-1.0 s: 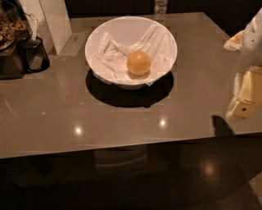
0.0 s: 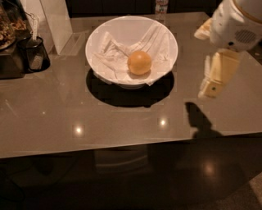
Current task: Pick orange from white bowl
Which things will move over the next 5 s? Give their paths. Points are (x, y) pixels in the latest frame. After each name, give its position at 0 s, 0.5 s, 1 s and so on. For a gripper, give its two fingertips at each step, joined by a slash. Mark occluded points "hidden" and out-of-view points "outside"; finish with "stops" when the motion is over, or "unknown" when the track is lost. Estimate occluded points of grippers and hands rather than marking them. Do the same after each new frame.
robot gripper: (202, 97)/(196, 36) (191, 87)/(186, 30) (179, 78)/(176, 25) (172, 74)/(170, 28) (164, 70)/(164, 30) (157, 68)/(158, 33) (149, 70)/(150, 37) (146, 69)/(147, 42) (140, 71)/(141, 43) (135, 71)/(134, 48) (134, 72)/(133, 51)

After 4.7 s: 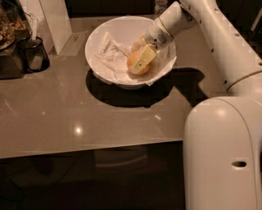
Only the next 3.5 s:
orange: (139, 63) (140, 63) (141, 63) (143, 63) (145, 60) (144, 57) (146, 53) (162, 50)
robot gripper: (133, 72)/(132, 50) (134, 72)/(134, 52) (136, 73)/(136, 55) (137, 73)/(139, 55) (140, 71)/(142, 51) (139, 68)/(141, 49) (141, 66)/(143, 45) (155, 64)/(156, 41)

